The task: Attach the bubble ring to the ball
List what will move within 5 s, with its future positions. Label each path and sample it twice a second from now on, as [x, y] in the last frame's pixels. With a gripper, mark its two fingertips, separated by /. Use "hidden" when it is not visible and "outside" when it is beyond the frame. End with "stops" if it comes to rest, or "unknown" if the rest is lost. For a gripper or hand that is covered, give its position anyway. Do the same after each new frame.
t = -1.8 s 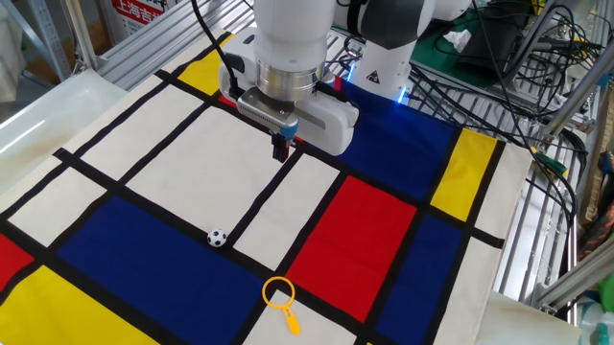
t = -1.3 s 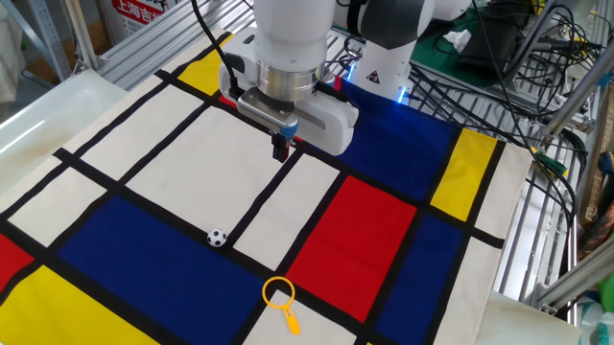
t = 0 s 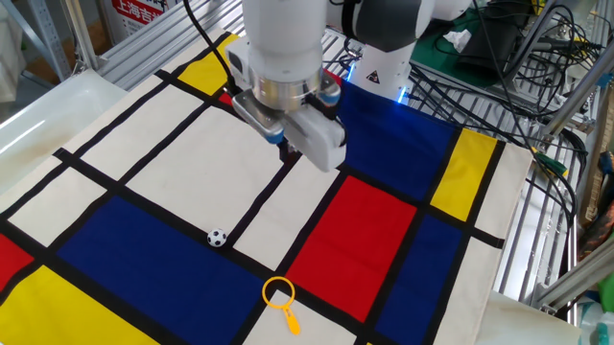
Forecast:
gripper: [287, 161]/[287, 161] [291, 172]/[291, 172] [287, 188]/[287, 188] [286, 192]/[286, 192] [287, 192]/[287, 192] [288, 194]/[288, 194] [288, 195]/[288, 195] [291, 198]/[291, 198] [299, 206]/[299, 206] [306, 226]/[306, 226] [308, 240]/[308, 240]

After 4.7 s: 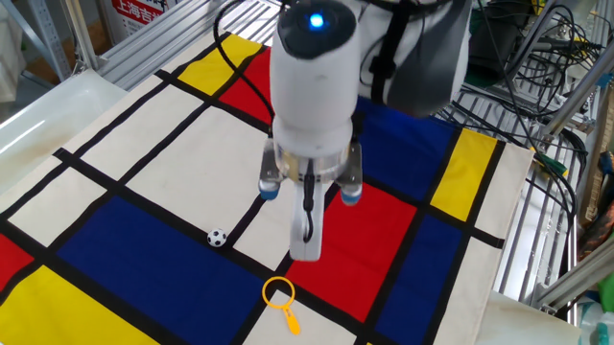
gripper: [308, 232]/[308, 232] [308, 246]/[308, 246] [309, 249]/[309, 249] [310, 259]/[310, 259] [312, 270]/[312, 270] [312, 273]/[312, 273] [312, 281]/[312, 281] [313, 283]/[313, 283] [313, 287]/[313, 287] [305, 298]/[305, 298] [302, 305]/[302, 305]

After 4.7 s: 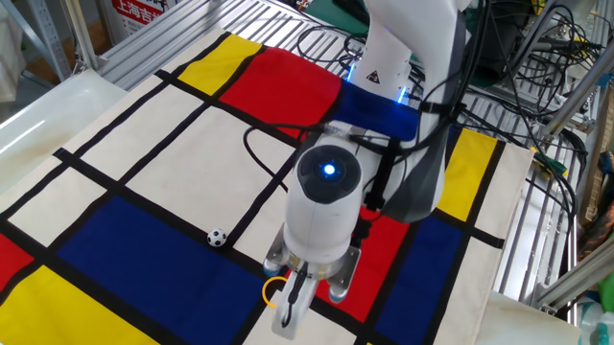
gripper: [304, 300]/[304, 300] [301, 307]/[301, 307] [300, 310]/[300, 310] [299, 311]/[299, 311] [297, 315]/[297, 315] [295, 316]/[295, 316] [294, 317]/[294, 317] stops

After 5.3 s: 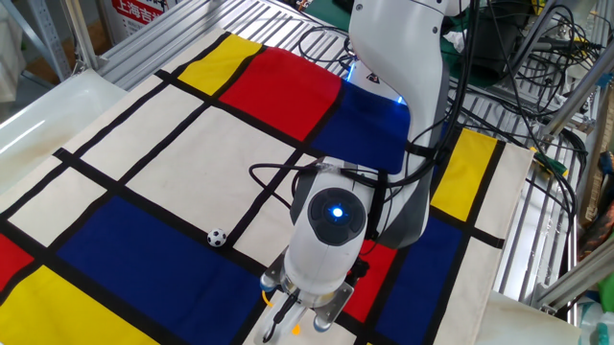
gripper: [292, 320]/[292, 320] [292, 320]/[292, 320] [292, 320]/[292, 320] [292, 320]/[292, 320] [292, 320]/[291, 321] [304, 305]/[277, 341] stops

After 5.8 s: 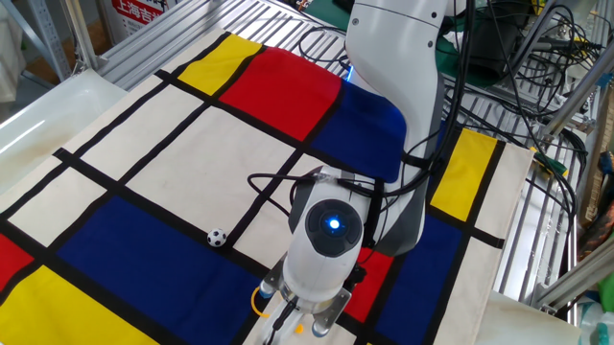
orange bubble ring: [276, 310] [276, 310] [276, 310] [277, 303] [277, 296] [276, 288] [274, 282] [266, 272] [257, 260] [250, 251] [248, 248]
gripper: [303, 306]/[277, 342] [303, 306]/[277, 342] [298, 313]/[283, 334] [293, 316]/[291, 319] [294, 309]/[292, 312] [295, 303]/[293, 306] [292, 293]/[290, 296] [289, 286]/[287, 289] [280, 272]/[279, 275] [268, 258]/[267, 261] [265, 254]/[264, 257]

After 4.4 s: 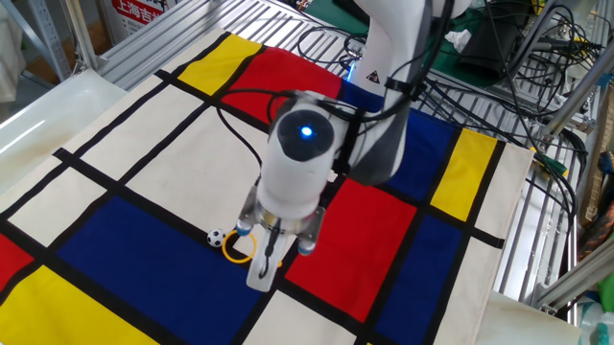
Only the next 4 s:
orange bubble ring: [250, 251] [248, 248] [246, 246] [245, 245] [243, 244] [241, 242] [237, 239] [233, 236] [230, 234]
gripper: [269, 259]/[268, 262] [265, 255]/[264, 258] [264, 253]/[263, 256] [262, 252]/[261, 256] [262, 252]/[261, 255] [262, 252]/[261, 255] [259, 247]/[258, 250] [249, 240]/[249, 243] [246, 241]/[245, 244]

